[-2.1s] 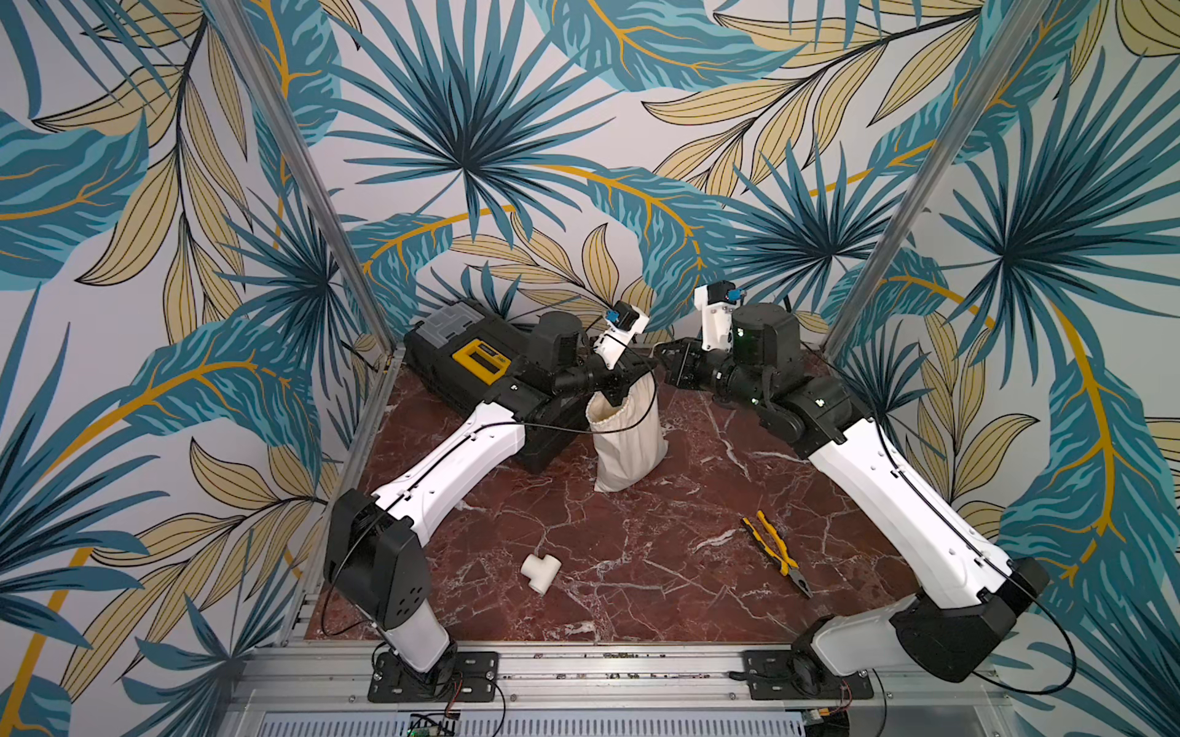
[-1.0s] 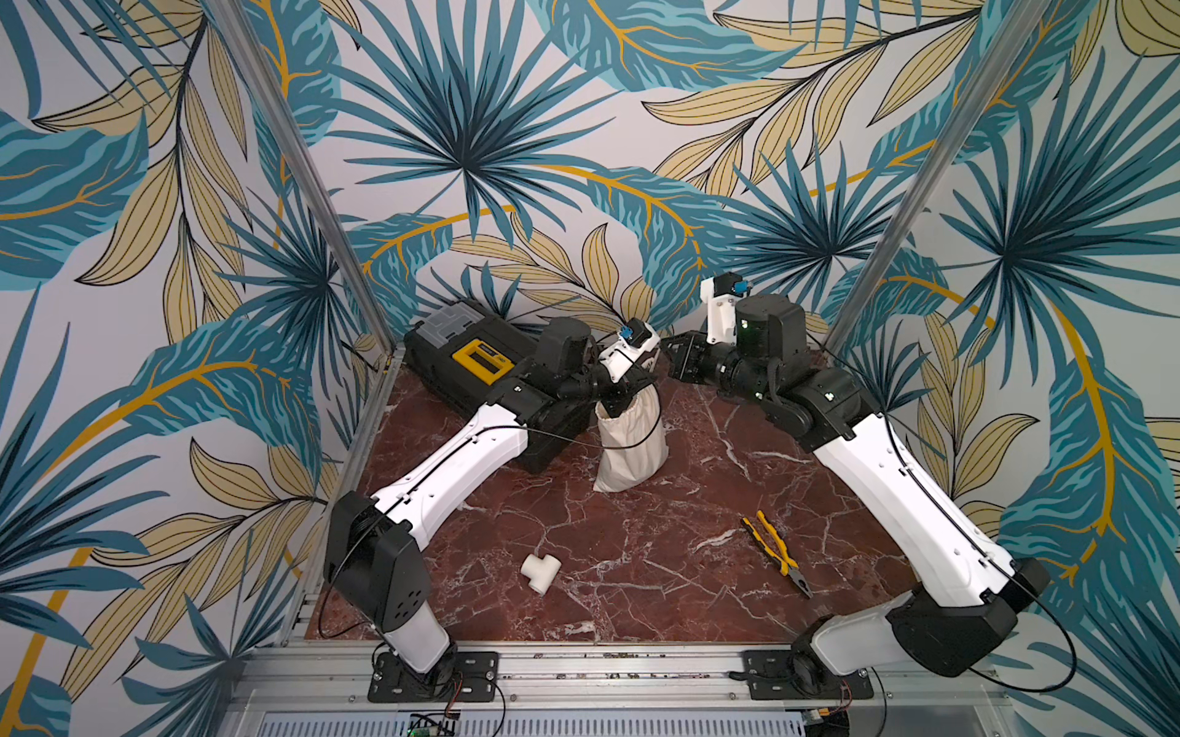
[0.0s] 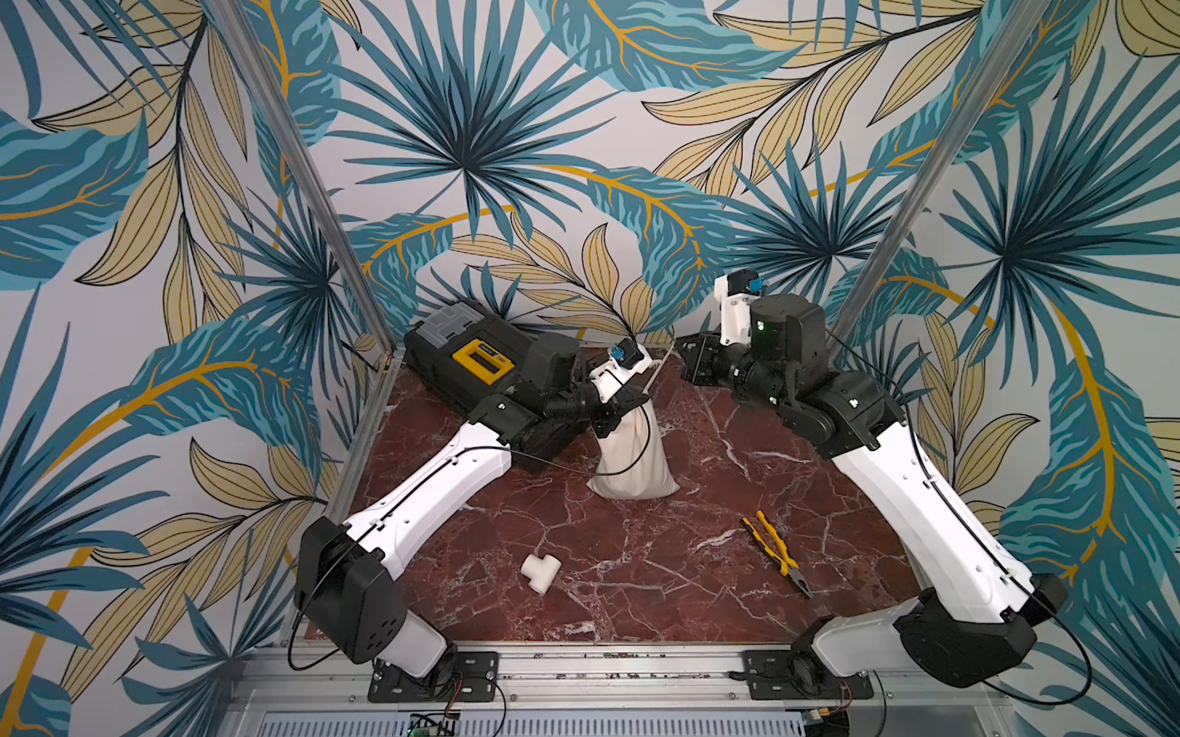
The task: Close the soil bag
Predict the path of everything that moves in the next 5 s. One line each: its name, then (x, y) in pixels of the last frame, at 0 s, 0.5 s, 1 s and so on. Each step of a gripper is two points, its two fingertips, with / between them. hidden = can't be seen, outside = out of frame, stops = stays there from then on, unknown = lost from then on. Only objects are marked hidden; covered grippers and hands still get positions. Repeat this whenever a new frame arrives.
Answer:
robot's left gripper: (643, 393)/(646, 399) (640, 396)/(643, 401) (635, 393)/(644, 405) (635, 378)/(653, 403) (649, 365)/(662, 390) (658, 368)/(666, 388) (663, 375)/(666, 383) (664, 382)/(665, 383) (660, 384)/(661, 386) stops

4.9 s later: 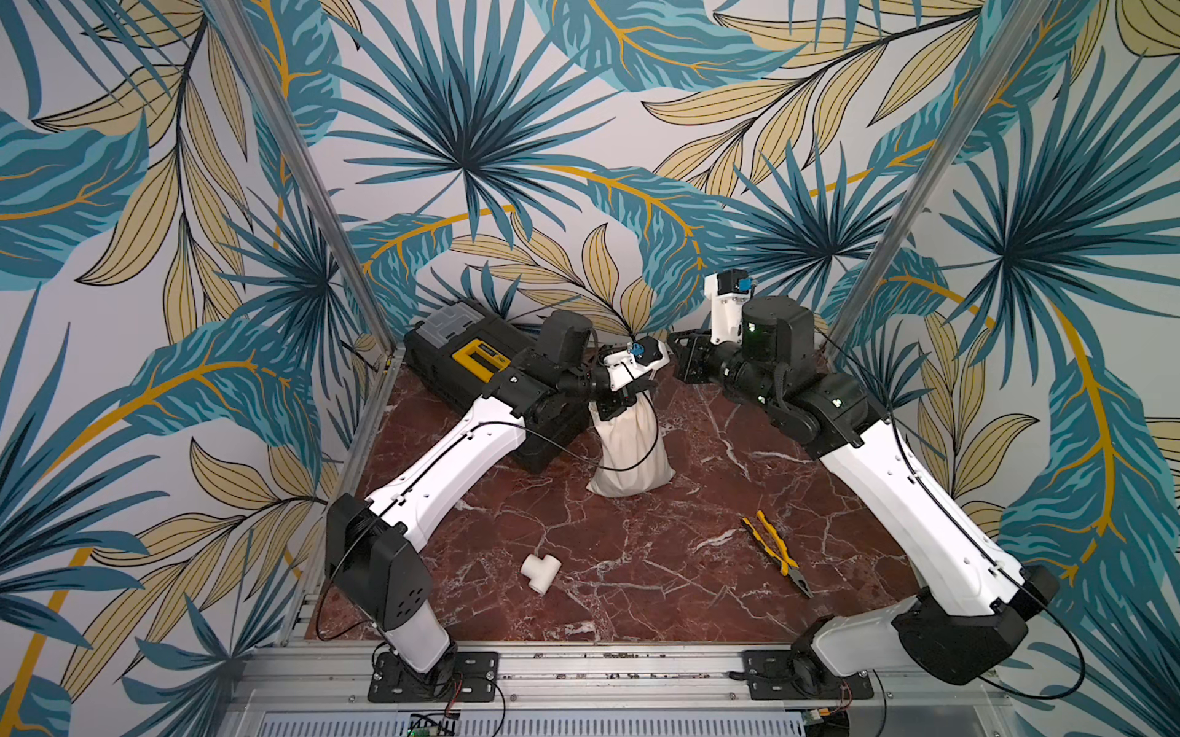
beige cloth drawstring bag: (629, 444) (630, 446) (631, 447) (631, 448) (631, 450) (631, 452) (631, 454) (631, 456) (631, 457) (629, 464) (629, 470)
robot's left gripper: (654, 386)/(655, 388) (654, 391)/(655, 394) (652, 395)/(653, 399) (649, 397)/(650, 403) (648, 400)/(648, 406) (645, 403)/(646, 408) (644, 403)/(645, 409) (639, 413)/(640, 419) (636, 413)/(637, 417) (632, 422)/(633, 426) (622, 425)/(623, 429)
robot's right gripper: (672, 335)/(673, 336) (674, 336)/(675, 336) (683, 334)/(684, 334) (690, 335)/(691, 335) (709, 318)/(710, 318) (718, 317)/(719, 317) (720, 316)/(721, 316) (722, 316)/(723, 315) (736, 331)/(738, 331) (749, 371)/(750, 371) (728, 400)/(728, 401)

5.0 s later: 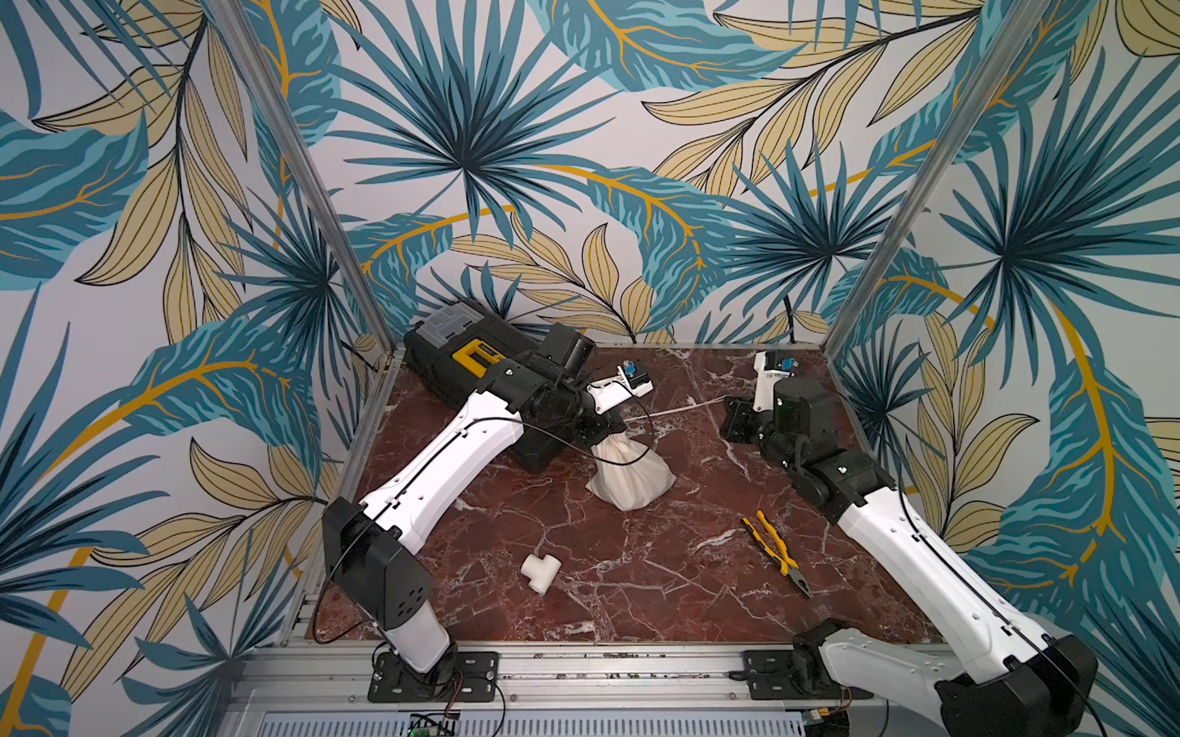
robot's left gripper: (622, 425)/(623, 429) (623, 415)/(625, 419) (627, 413)/(629, 417) (628, 414)/(630, 418) (631, 415)/(633, 418) (640, 413)/(642, 416) (640, 414)/(643, 418) (643, 404)/(645, 407) (634, 402)/(637, 405) (609, 374)/(640, 398) (541, 364)/(587, 380)
robot's right gripper: (728, 400)/(728, 401) (701, 443)/(702, 443) (677, 452)/(680, 452) (679, 466)/(697, 464) (695, 470)/(718, 465) (655, 471)/(675, 440) (640, 473)/(653, 436) (627, 474)/(636, 444) (630, 462)/(630, 461) (630, 470)/(630, 470) (639, 445)/(640, 445)

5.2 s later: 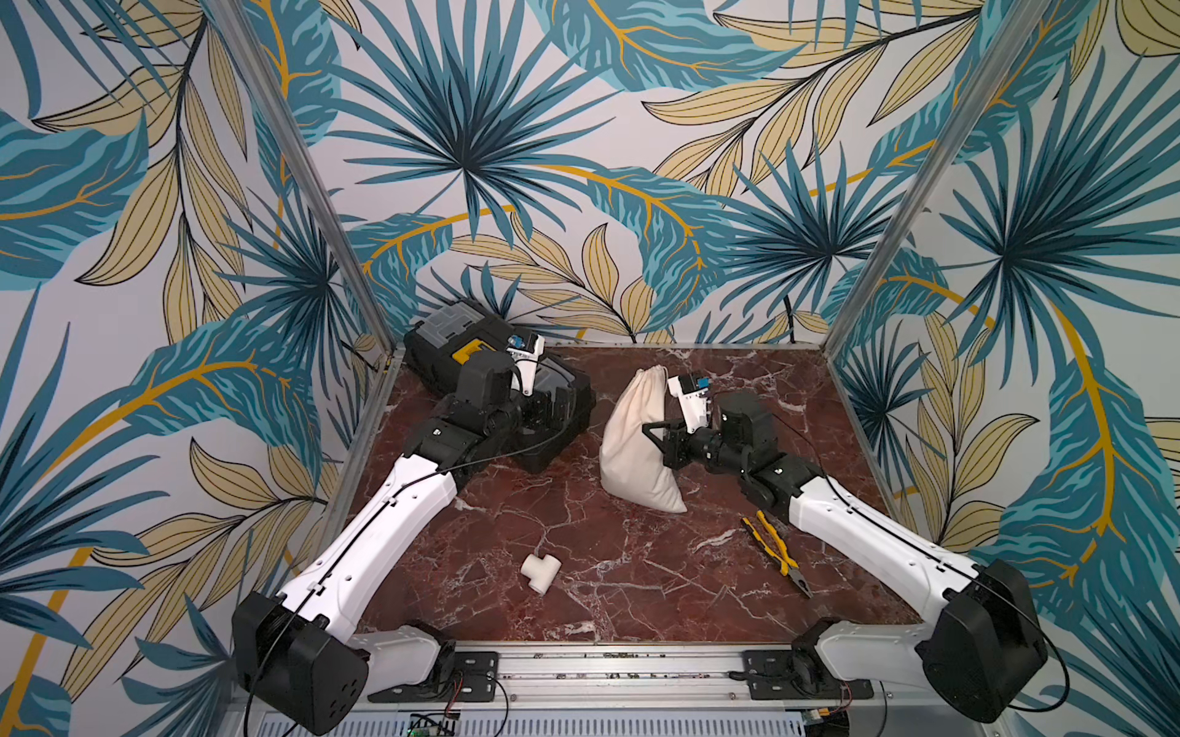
beige cloth drawstring bag: (640, 442) (672, 389) (682, 356) (670, 352) (672, 356) (674, 360) (673, 367) (676, 376) stops
robot's left gripper: (526, 381)/(573, 393) (519, 395)/(567, 403) (536, 406)/(580, 413) (539, 408)/(582, 419) stops
robot's right gripper: (644, 428)/(645, 427) (681, 358)/(682, 358) (684, 332)/(685, 332) (674, 322)/(676, 322) (684, 326)/(685, 326) (684, 332)/(686, 332) (676, 346)/(677, 346) (691, 356)/(692, 356) (693, 373)/(694, 373) (690, 377)/(691, 377) (681, 381)/(698, 386)

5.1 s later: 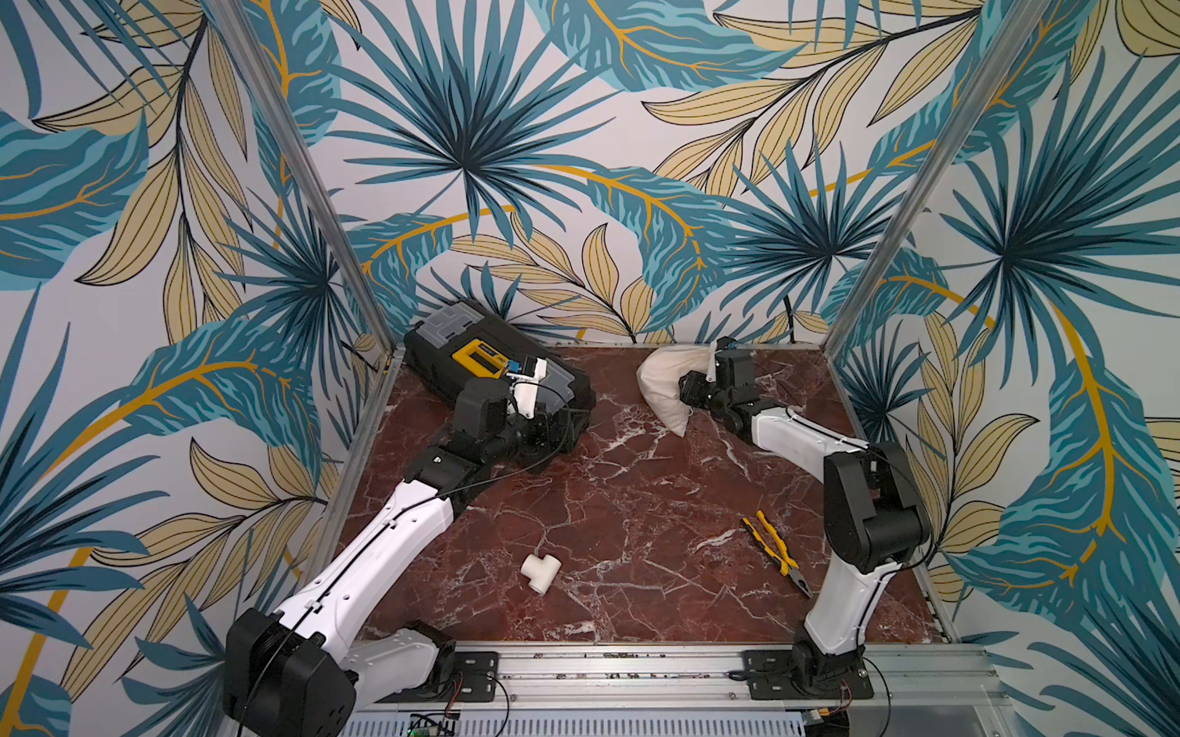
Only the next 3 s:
beige cloth drawstring bag: (675, 383) (643, 398) stops
robot's left gripper: (545, 406)/(587, 415) (543, 405)/(585, 414) (509, 415)/(556, 421) (453, 444)/(501, 440) (439, 447)/(486, 442) (436, 444)/(481, 440) (447, 440)/(491, 444)
robot's right gripper: (681, 381)/(699, 386) (690, 363)/(711, 370) (732, 358)/(758, 365) (793, 386)/(825, 392) (772, 417)/(803, 418) (775, 422)/(807, 423) (770, 449)/(806, 451)

